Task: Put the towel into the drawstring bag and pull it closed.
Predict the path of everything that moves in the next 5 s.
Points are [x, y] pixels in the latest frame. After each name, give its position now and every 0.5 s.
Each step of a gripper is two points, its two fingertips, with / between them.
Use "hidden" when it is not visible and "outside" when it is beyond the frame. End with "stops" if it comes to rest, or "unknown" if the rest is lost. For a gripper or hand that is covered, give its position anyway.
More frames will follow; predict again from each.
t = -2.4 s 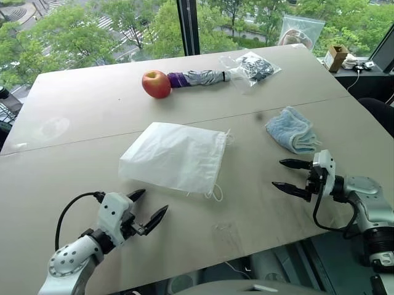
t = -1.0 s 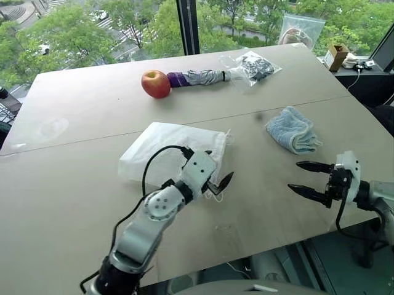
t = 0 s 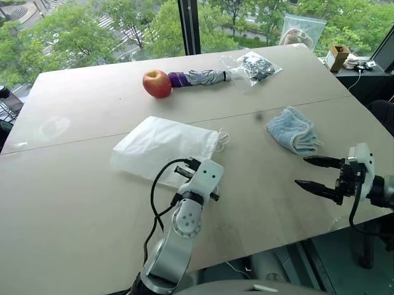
white drawstring bag: [167, 152] [154, 144] [152, 132] [149, 128] [146, 129] [143, 130] [153, 121] [162, 112] [162, 110] [170, 112] [174, 115]
light blue towel: [292, 131] [292, 131] [292, 131] [290, 132] [278, 136] [266, 140] [228, 137] [200, 134] [188, 129] [184, 128] [183, 129]
left gripper: [199, 165]/[211, 172] [183, 149]/[186, 150] [160, 125]/[163, 126] [151, 114]/[154, 115] [149, 115]/[152, 116] [147, 116]/[150, 117] [168, 123]/[171, 124] [189, 135]/[192, 137] [197, 136]/[200, 139] [197, 132]/[199, 135] [194, 128]/[196, 131]
right gripper: [303, 159]/[294, 181] [296, 143]/[285, 162] [292, 129]/[279, 142] [287, 132]/[284, 135] [277, 137]/[275, 139] [266, 142]/[265, 144] [228, 138]/[227, 140] [199, 135]/[198, 138] [190, 127]/[189, 130] [190, 121]/[188, 126] [200, 120]/[194, 128]

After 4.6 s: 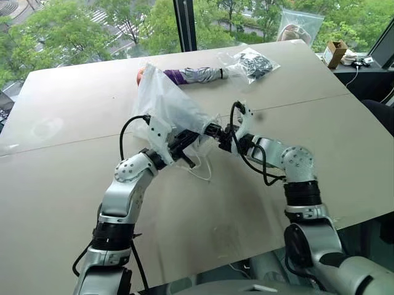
white drawstring bag: [172, 112] [174, 115] [177, 118] [179, 120] [180, 120] [179, 119] [177, 119] [179, 119] [179, 120] [182, 121] [185, 123]
left gripper: [196, 132]/[199, 135] [193, 127]/[195, 130] [189, 122]/[192, 124] [187, 118]/[189, 120] [188, 119]/[191, 122] [189, 120]/[191, 123] [188, 122]/[191, 124] [188, 122]/[191, 124] [188, 122]/[191, 125] [186, 119]/[194, 126] [184, 115]/[198, 126]
right gripper: [190, 120]/[188, 125] [203, 120]/[195, 129] [216, 120]/[203, 134] [230, 112]/[212, 127] [217, 139]/[202, 154] [214, 144]/[204, 155] [213, 146]/[209, 150] [219, 122]/[218, 124] [252, 109]/[250, 111] [264, 108]/[261, 109] [275, 107]/[273, 108]

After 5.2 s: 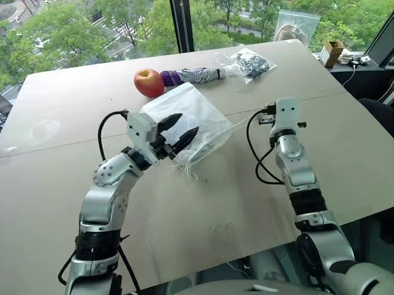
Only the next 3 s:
white drawstring bag: [186, 124] [185, 124] [185, 124] [186, 120] [187, 116] [186, 113] [181, 117]
light blue towel: [183, 130] [183, 130] [183, 130] [184, 128] [185, 124] [184, 119] [180, 124]
left gripper: [183, 114]/[199, 127] [168, 130]/[186, 141] [167, 155]/[183, 164] [164, 152]/[174, 158] [140, 150]/[143, 151] [59, 151]/[64, 150] [42, 166]/[46, 165]
right gripper: [280, 106]/[278, 107] [281, 107]/[279, 108] [284, 106]/[281, 107] [285, 105]/[283, 106] [290, 105]/[287, 105] [302, 107]/[299, 107] [311, 114]/[309, 114]

